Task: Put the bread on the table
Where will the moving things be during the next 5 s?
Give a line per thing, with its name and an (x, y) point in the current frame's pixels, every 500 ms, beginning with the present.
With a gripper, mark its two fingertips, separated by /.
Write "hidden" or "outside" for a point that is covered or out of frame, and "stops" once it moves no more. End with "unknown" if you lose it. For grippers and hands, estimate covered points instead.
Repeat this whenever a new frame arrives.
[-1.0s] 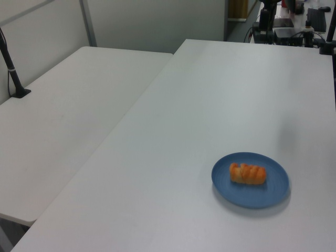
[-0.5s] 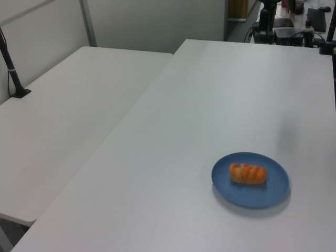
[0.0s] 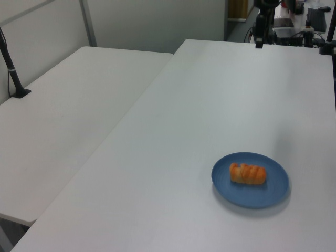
golden bread roll: (248, 174) (248, 174) (248, 174) (248, 174) (248, 174) (248, 174) (247, 166) (248, 145) (238, 114) (211, 95) (183, 105)
gripper: (264, 38)/(258, 48) (262, 66)/(259, 80) (263, 109)/(259, 126) (255, 145)/(250, 162) (252, 160)/(249, 178) (249, 168)/(247, 182) (246, 174)/(246, 177) (249, 146)/(248, 149) (240, 115)/(239, 118) (213, 92)/(211, 95) (181, 103)/(179, 105)

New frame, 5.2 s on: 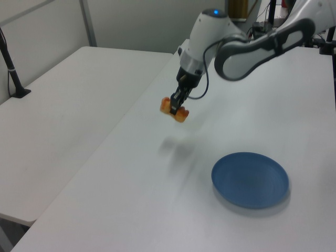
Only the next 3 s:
golden bread roll: (174, 110) (168, 121) (166, 130) stops
gripper: (176, 111)/(174, 113) (169, 123)/(167, 125) (171, 125)/(164, 134) (169, 114)/(160, 125) (193, 85)/(183, 96) (237, 53)/(230, 66) (264, 36)/(257, 46)

